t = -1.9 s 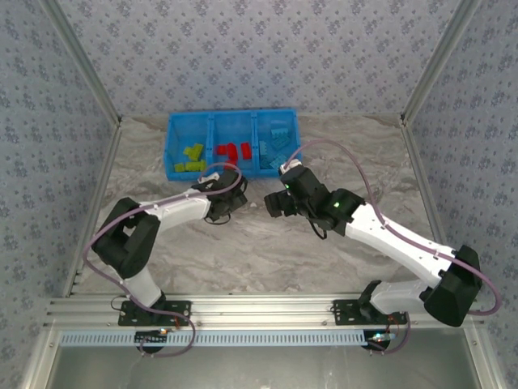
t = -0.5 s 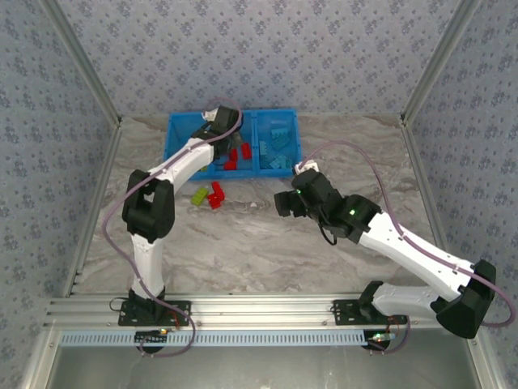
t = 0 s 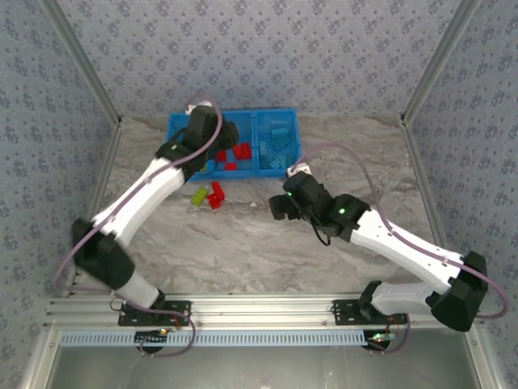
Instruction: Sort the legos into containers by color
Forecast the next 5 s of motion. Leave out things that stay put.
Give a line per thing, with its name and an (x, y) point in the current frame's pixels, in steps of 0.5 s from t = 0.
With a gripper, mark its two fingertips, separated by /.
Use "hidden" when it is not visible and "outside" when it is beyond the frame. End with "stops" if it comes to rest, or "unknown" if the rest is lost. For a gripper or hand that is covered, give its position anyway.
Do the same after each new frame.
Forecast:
small red lego brick: (214, 201) hidden hidden hidden hidden (223, 165) (223, 166) (223, 166) hidden (223, 166) (223, 166)
long red lego brick: (219, 191) hidden hidden hidden hidden (219, 191) (219, 191) hidden (220, 193) hidden (229, 156)
robot's left gripper: (216, 135)/(231, 130) (165, 183)/(184, 186) (158, 196)/(186, 200) (156, 197)/(188, 201) (158, 194)/(192, 196) (166, 204)/(196, 197) (187, 206)/(212, 193) (211, 202)/(230, 190) (213, 199)/(222, 193) (223, 202)/(228, 200) (229, 142)/(235, 140)
robot's right gripper: (277, 200)/(307, 193) (220, 213)/(241, 203) (207, 212)/(224, 204) (213, 207)/(221, 204) (228, 173)/(236, 171) (231, 159)/(243, 156) (238, 165)/(259, 158) (263, 204)/(293, 192) (265, 204)/(296, 192) (266, 202)/(297, 192) (273, 199)/(305, 190)

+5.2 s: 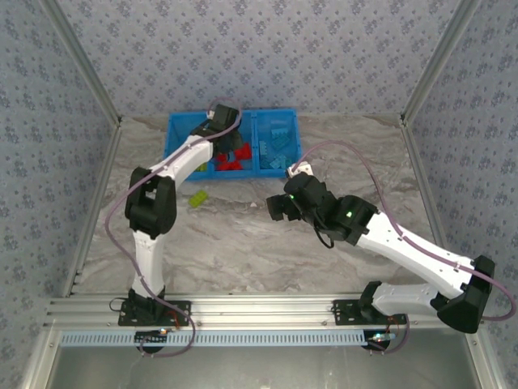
lime green lego brick: (197, 199) (197, 199) (197, 199) hidden (197, 200) hidden hidden (189, 140) stops
robot's left gripper: (229, 143)/(236, 141) (225, 142)/(237, 139) (186, 185)/(207, 186) (186, 196)/(210, 199) (195, 200)/(208, 201) (193, 184)/(201, 184) (181, 145)/(188, 143) (175, 126)/(190, 123) (165, 162)/(186, 157) (149, 198)/(180, 195) (144, 197)/(172, 193)
robot's right gripper: (275, 200)/(307, 191) (276, 199)/(308, 191) (272, 201)/(303, 192) (271, 202)/(303, 192) (271, 201)/(303, 192) (271, 201)/(303, 192) (272, 201)/(303, 192) (273, 200)/(305, 192) (316, 192)/(349, 193) (361, 204)/(391, 211) (350, 188)/(378, 192)

